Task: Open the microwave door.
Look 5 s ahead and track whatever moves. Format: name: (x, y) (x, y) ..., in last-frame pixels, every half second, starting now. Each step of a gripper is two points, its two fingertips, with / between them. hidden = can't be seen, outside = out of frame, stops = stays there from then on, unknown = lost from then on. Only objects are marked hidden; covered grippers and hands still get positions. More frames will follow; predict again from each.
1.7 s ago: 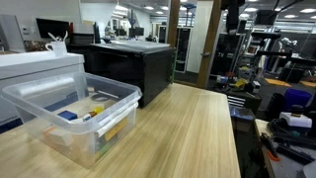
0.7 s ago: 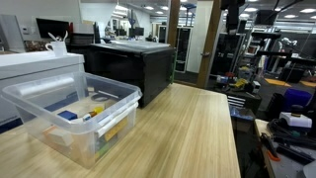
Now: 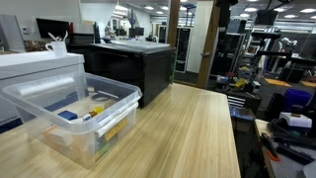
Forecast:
gripper: (223, 40)/(221, 40) (214, 38)/(208, 39) (209, 41)/(202, 43) (204, 47)/(197, 49) (202, 49)/(194, 52) (198, 49)/(190, 52) (188, 54)/(182, 58) (182, 56)/(177, 59) (178, 54)/(173, 56) (177, 56)/(173, 58) (175, 58)/(173, 59)

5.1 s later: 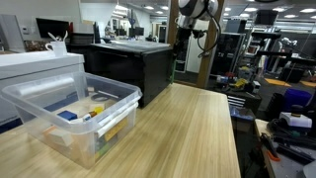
black microwave door with green handle: (159, 74) (159, 74) (159, 74) (161, 75) (162, 75) (165, 76) (168, 77) (169, 77) stops
gripper: (175, 59)/(174, 59) (175, 59)/(174, 59) (175, 59)/(174, 59) (176, 59)/(175, 59) (184, 61)/(183, 61) (190, 62)/(189, 62) (196, 63)/(195, 64) (198, 63)/(197, 64) (201, 47)/(202, 50) (207, 42)/(209, 46) (207, 47)/(209, 50)

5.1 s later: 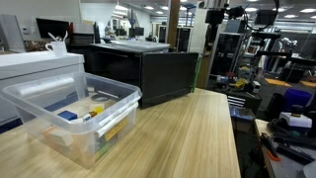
gripper: (206, 48)/(208, 51) (196, 48)/(199, 52) (194, 47)/(199, 51) (195, 50)/(202, 53) (194, 50)/(204, 52) (193, 52)/(204, 54) (190, 50)/(201, 52) (188, 55)/(199, 57) (188, 57)/(195, 58) (191, 58)/(196, 59) (195, 60)/(200, 61)

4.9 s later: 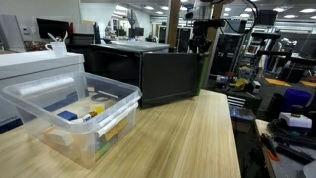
gripper: (194, 60)/(199, 61) (197, 60)/(202, 62) (196, 63)/(208, 65) (196, 63)/(212, 66) (197, 65)/(214, 68) (199, 50)/(216, 53) (202, 46)/(218, 49) (203, 53)/(219, 56) (203, 55)/(218, 57) (201, 52)/(216, 55) (198, 55)/(211, 58)

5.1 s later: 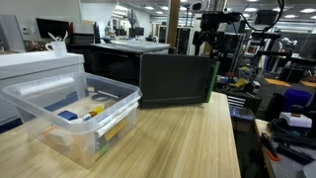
black microwave door with green handle: (178, 80) (178, 80) (179, 80) (181, 82) (183, 83) (185, 85) (187, 87) (189, 89) (190, 91) stops
gripper: (197, 55)/(211, 59) (195, 56)/(209, 60) (193, 58)/(208, 61) (195, 60)/(211, 63) (196, 60)/(214, 63) (198, 63)/(217, 66) (201, 66)/(222, 69) (197, 61)/(220, 64) (198, 60)/(222, 63) (199, 61)/(224, 63) (200, 59)/(227, 60)

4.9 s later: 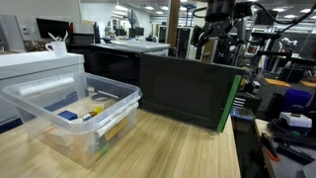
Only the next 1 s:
gripper: (199, 60)/(226, 61) (200, 55)/(229, 55) (200, 55)/(229, 55)

